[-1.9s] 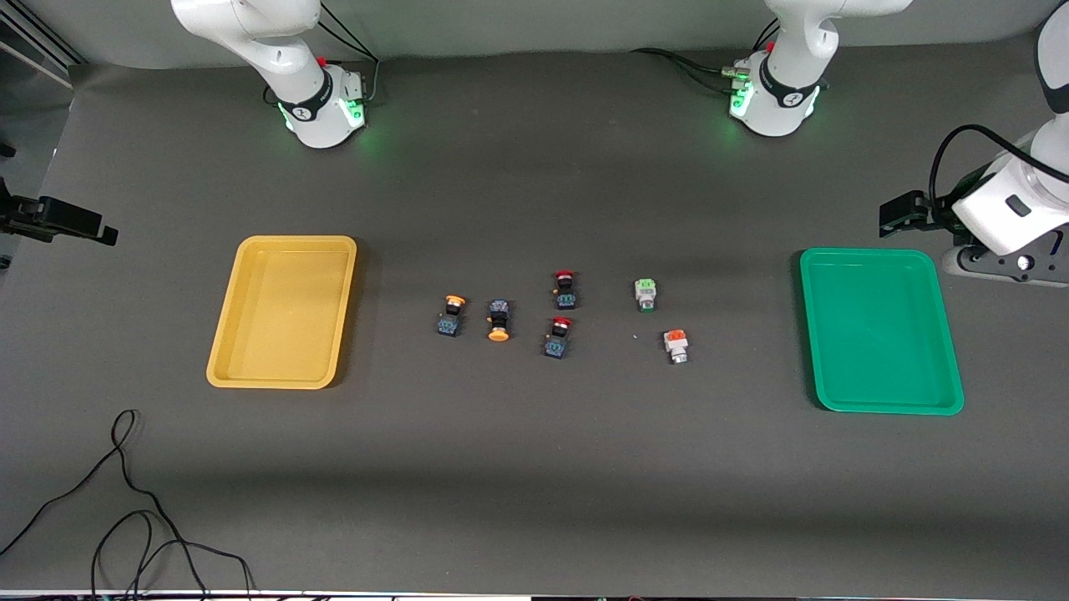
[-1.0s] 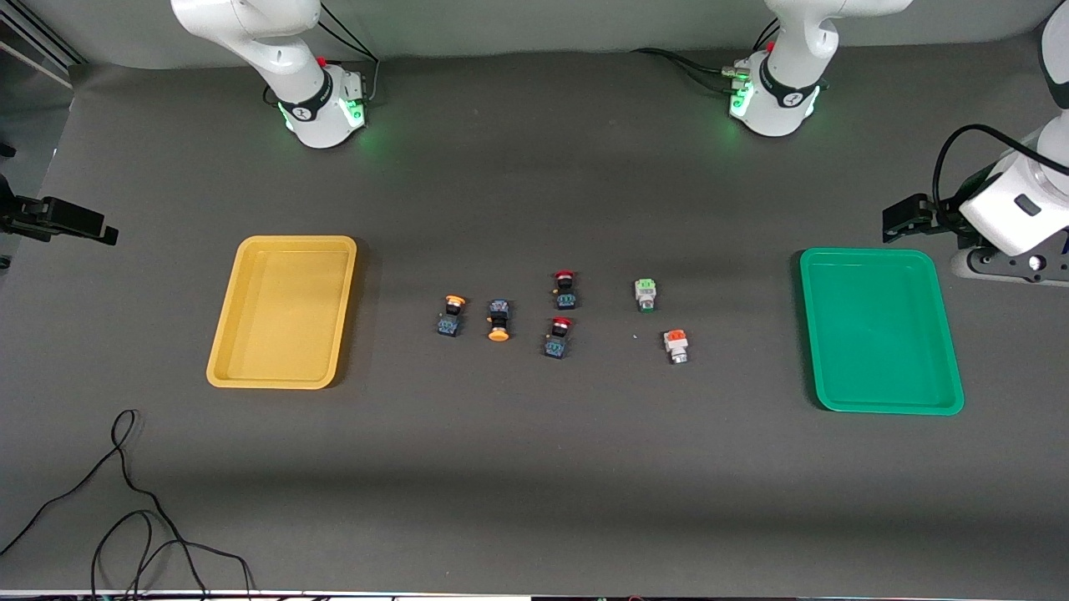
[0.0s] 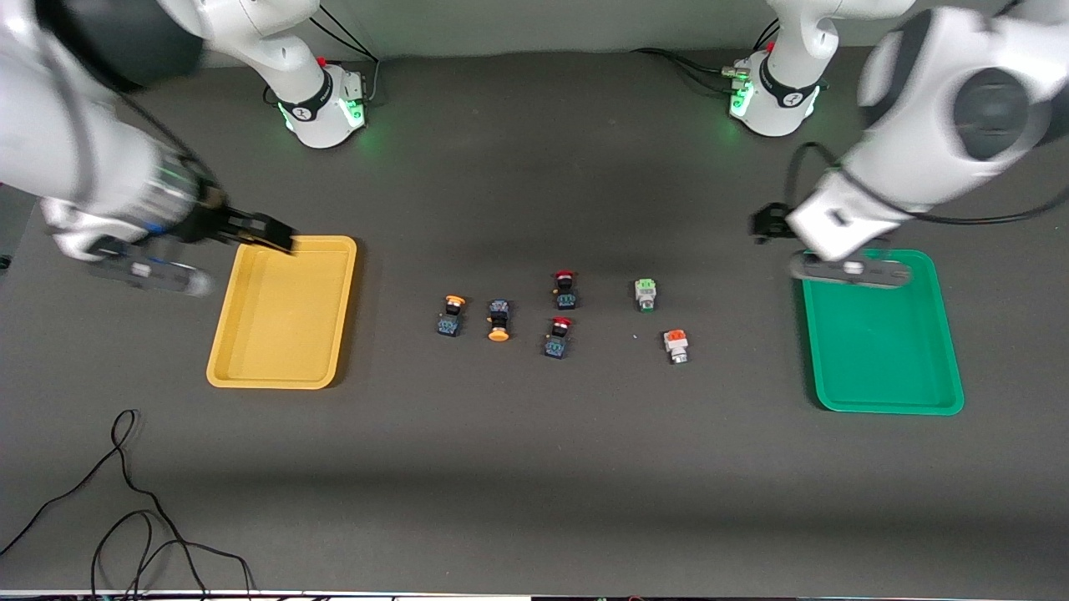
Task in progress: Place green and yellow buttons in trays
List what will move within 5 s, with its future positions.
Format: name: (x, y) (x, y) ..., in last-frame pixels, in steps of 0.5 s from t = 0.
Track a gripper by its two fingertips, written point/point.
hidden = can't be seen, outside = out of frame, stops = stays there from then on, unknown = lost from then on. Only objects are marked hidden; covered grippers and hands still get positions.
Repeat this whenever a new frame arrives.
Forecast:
black button with yellow cap: (451, 316) (451, 316) (451, 316) (449, 316) (443, 317) (345, 302) (300, 313) (303, 317) stops
white and green button: (645, 294) (645, 294) (645, 294) hidden hidden hidden (880, 324) (849, 328) (840, 329) stops
robot's left gripper: (761, 239)/(821, 245) (651, 224)/(706, 227) (634, 267)/(680, 266) (625, 288)/(667, 286) (635, 293)/(653, 291) (690, 306)/(711, 302) (860, 308)/(882, 307) (832, 326)/(855, 327) (845, 327)/(894, 330) (725, 331)/(774, 332) (662, 332)/(706, 325)
robot's right gripper: (234, 239)/(292, 249) (371, 288)/(418, 303) (427, 302)/(468, 314) (431, 315)/(465, 325) (433, 324)/(451, 329) (333, 308)/(353, 313) (278, 324)/(297, 325) (294, 324)/(313, 325) (288, 317)/(329, 316) (313, 309)/(359, 315) (433, 314)/(477, 325)

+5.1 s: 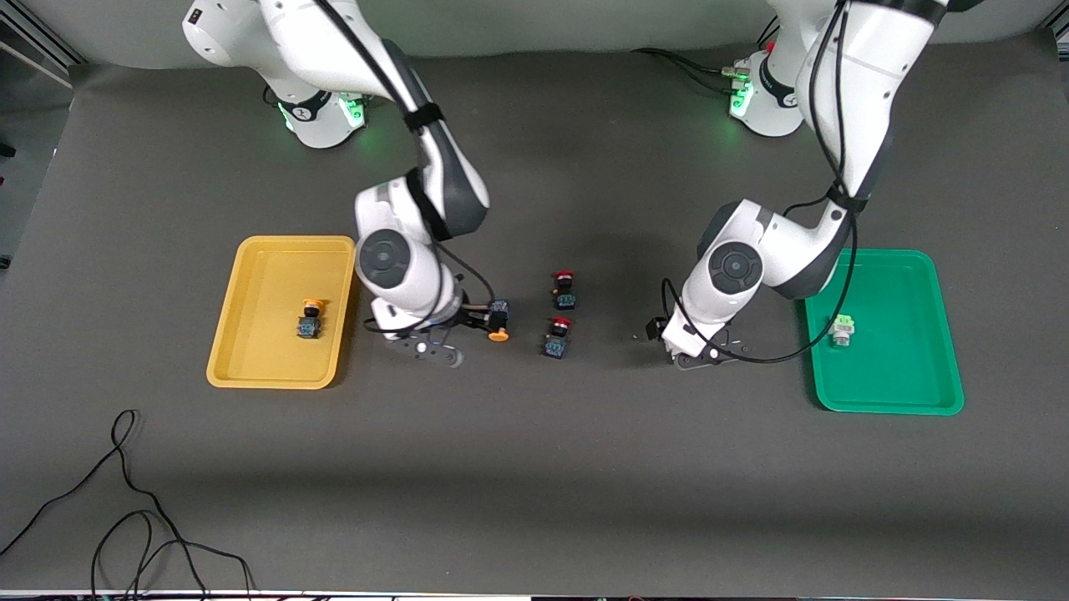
black button with yellow cap: (498, 321) hidden (501, 322) (471, 317) (313, 297) (280, 304) (272, 316) (267, 323) stops
white and orange button: hidden hidden hidden (880, 327) (922, 327) (920, 329) (910, 331) stops
robot's left gripper: (660, 336)/(703, 328) (666, 339)/(686, 334) (709, 342)/(730, 337) (859, 312)/(882, 312) (925, 310)/(947, 312) (904, 314)/(941, 318) (954, 296)/(1012, 301) (964, 254)/(1028, 260) (903, 237)/(968, 243) (880, 230)/(947, 235) (887, 216)/(956, 222)
robot's right gripper: (447, 317)/(490, 329) (487, 322)/(527, 329) (494, 330)/(513, 334) (468, 327)/(483, 331) (300, 312)/(318, 313) (241, 325)/(258, 324) (265, 332)/(279, 330) (259, 333)/(275, 331) (229, 334)/(270, 330) (128, 290)/(178, 286) (56, 230)/(118, 228)

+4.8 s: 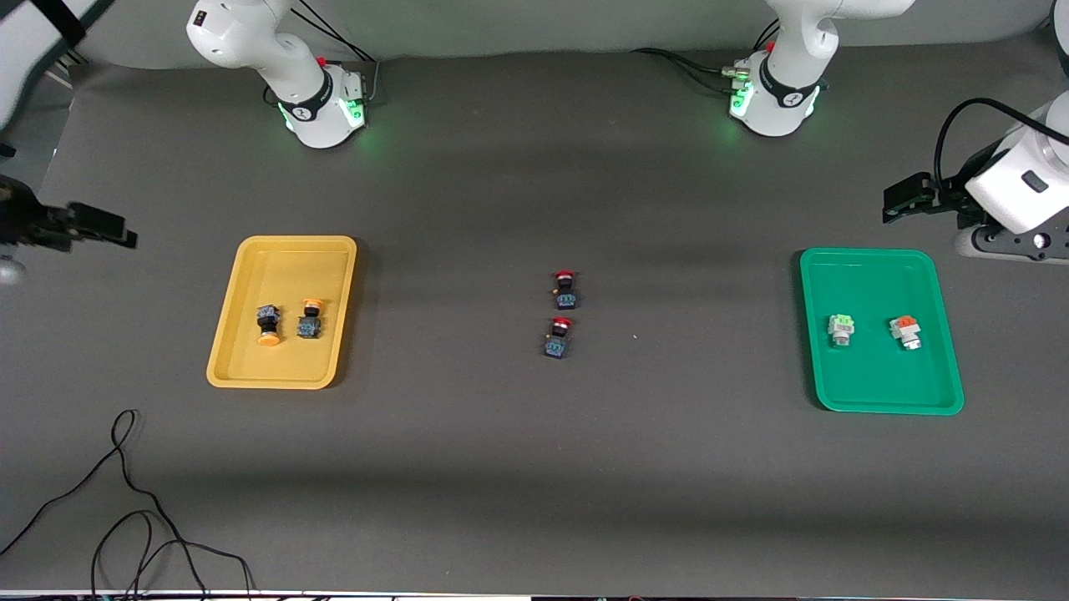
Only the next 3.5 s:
robot's right gripper: (71, 243)/(131, 240) (56, 230)/(120, 228) (61, 232)/(124, 230) (59, 244)/(121, 241) (40, 257)/(104, 258) (45, 239)/(112, 237) (75, 213)/(138, 211) (61, 197)/(124, 196)

